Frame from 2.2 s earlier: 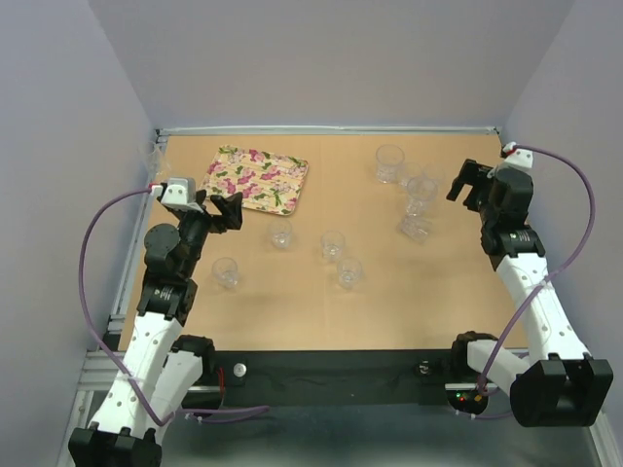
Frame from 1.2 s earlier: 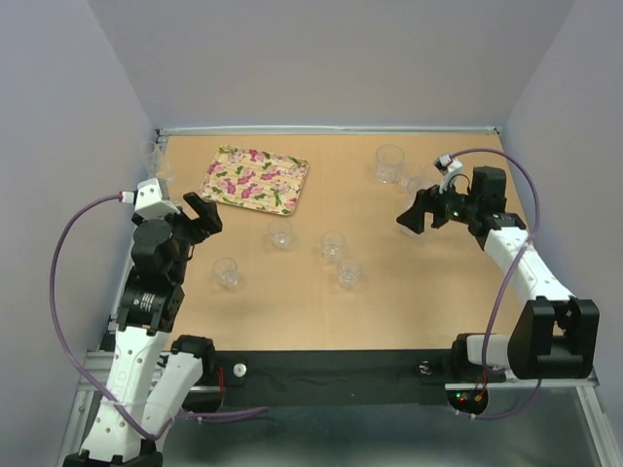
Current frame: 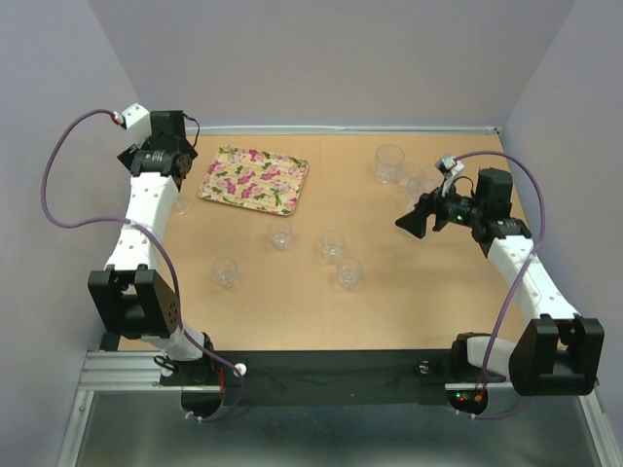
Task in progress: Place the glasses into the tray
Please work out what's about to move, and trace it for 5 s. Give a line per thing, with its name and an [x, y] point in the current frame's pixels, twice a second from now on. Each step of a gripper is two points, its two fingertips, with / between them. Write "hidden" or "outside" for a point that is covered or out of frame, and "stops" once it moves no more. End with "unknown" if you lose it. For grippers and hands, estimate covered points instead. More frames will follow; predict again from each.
tall clear champagne flute: [163, 175] [163, 175] [163, 175] [163, 175] [162, 175] [162, 172] [167, 156] [196, 132] [220, 121] [222, 125] [223, 128]
robot's left gripper: [149, 178]/[176, 156] [139, 173]/[168, 155] [134, 164]/[164, 150] [135, 164]/[164, 153] [143, 162]/[162, 154] [137, 160]/[158, 151] [139, 143]/[160, 134] [174, 121]/[194, 115] [209, 112]/[228, 107] stops

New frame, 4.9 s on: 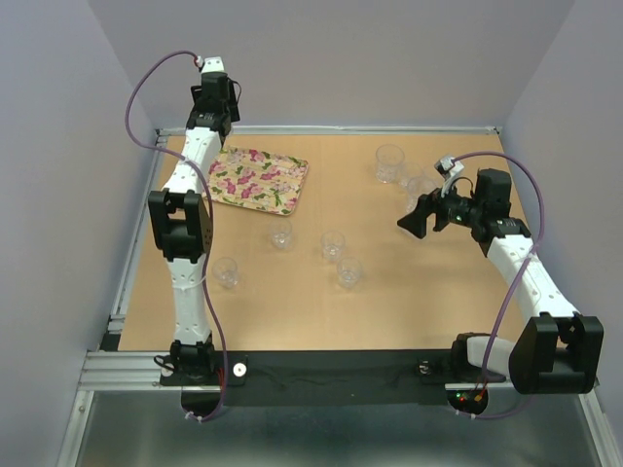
small clear glass tumbler: [333, 245] [333, 245] [333, 245] [333, 245] [333, 245] [333, 245] [333, 245] [333, 246] [336, 250] [334, 230] [314, 191]
robot's left gripper: [208, 114]/[228, 111] [206, 113]/[230, 110] [203, 108]/[234, 104] [175, 91]/[211, 84] [168, 177]/[206, 170] [169, 206]/[206, 199] stops
robot's right gripper: [397, 221]/[417, 205] [398, 221]/[417, 205] [398, 221]/[417, 205] [398, 225]/[417, 206] [391, 241]/[401, 220] [351, 246]/[360, 225] [339, 235]/[350, 224] [337, 235]/[343, 230] [339, 242]/[340, 241] [337, 224]/[338, 224] [316, 184]/[316, 184]

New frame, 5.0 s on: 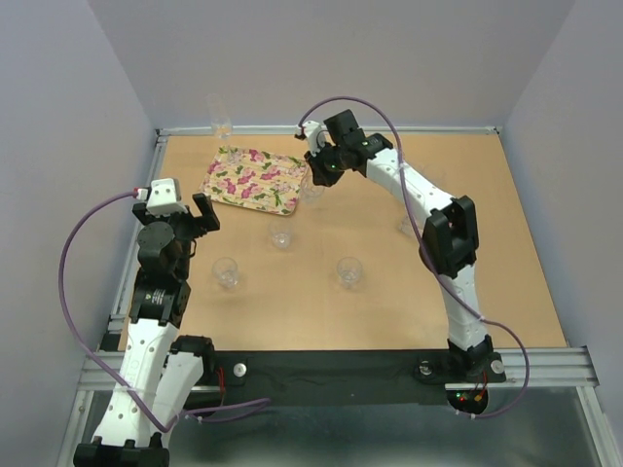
small clear glass tumbler: [312, 189] [295, 167] [293, 164] [297, 161] stops
robot's left gripper: [170, 203]/[208, 198] [172, 204]/[209, 198] [172, 203]/[209, 198] [172, 203]/[209, 198] [172, 203]/[209, 197] [172, 203]/[209, 197] [175, 202]/[211, 198] [192, 199]/[227, 198] [223, 201]/[251, 198] [259, 207]/[287, 204] [256, 217]/[282, 212]
robot's right gripper: [315, 183]/[315, 183] [299, 163]/[300, 162] [299, 160]/[300, 160] [304, 155]/[305, 154] [302, 158]/[312, 155] [294, 152]/[315, 144] [315, 138]/[337, 123] [370, 199]/[388, 176] [381, 231]/[398, 209] [384, 222]/[404, 198] [385, 221]/[404, 198]

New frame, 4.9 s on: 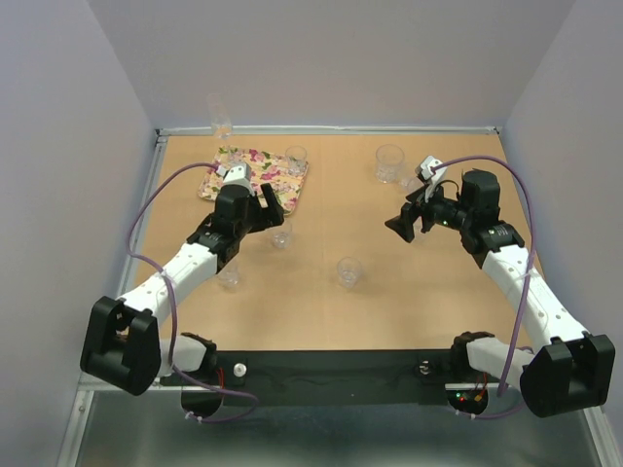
small clear glass tumbler: [281, 234] [281, 234] [281, 232] [268, 213] [239, 181] [222, 172] stops
robot's left gripper: [255, 214]/[282, 209] [265, 221]/[278, 219] [270, 226]/[271, 226] [264, 206]/[265, 206] [222, 174]/[223, 174] [210, 165]/[210, 164] [209, 163]/[210, 163] [207, 165]/[208, 165] [202, 165]/[209, 162] [198, 164]/[213, 158] [176, 174]/[196, 165]

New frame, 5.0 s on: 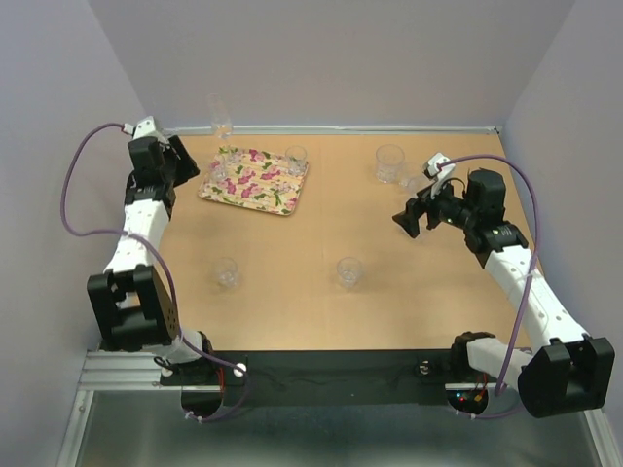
small clear glass tumbler: [226, 272] [226, 272] [226, 272] [226, 272] [226, 272] [226, 271] [235, 234] [244, 197] [250, 172] [253, 164] [254, 160]
robot's left gripper: [175, 171]/[195, 162] [176, 215]/[201, 199] [196, 251]/[215, 230] [201, 275]/[218, 250] [207, 286]/[222, 265] [217, 279]/[220, 275] [213, 253]/[213, 253] [233, 198]/[233, 198] [242, 173]/[242, 173] [247, 169]/[247, 169] [247, 165]/[247, 165]

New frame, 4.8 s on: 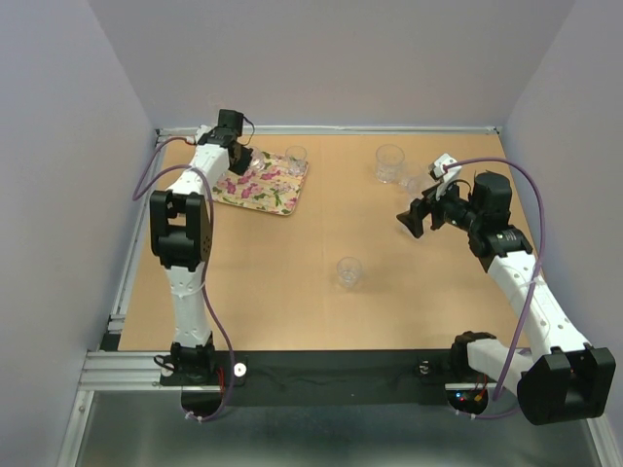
robot's left gripper: [247, 167]/[247, 167] [247, 169]/[247, 169] [244, 165]/[245, 164] [243, 171]/[246, 164] [238, 172]/[245, 157] [241, 173]/[249, 157] [237, 163]/[246, 147] [227, 178]/[239, 163] [197, 191]/[226, 184] [169, 208]/[206, 203] [167, 206]/[205, 201]
robot's right gripper: [397, 214]/[421, 193] [398, 214]/[422, 192] [398, 214]/[422, 192] [398, 213]/[423, 192] [398, 213]/[423, 192] [399, 213]/[424, 192] [400, 213]/[424, 192] [401, 213]/[425, 192] [404, 214]/[428, 194] [411, 190]/[436, 188] [433, 182]/[446, 188]

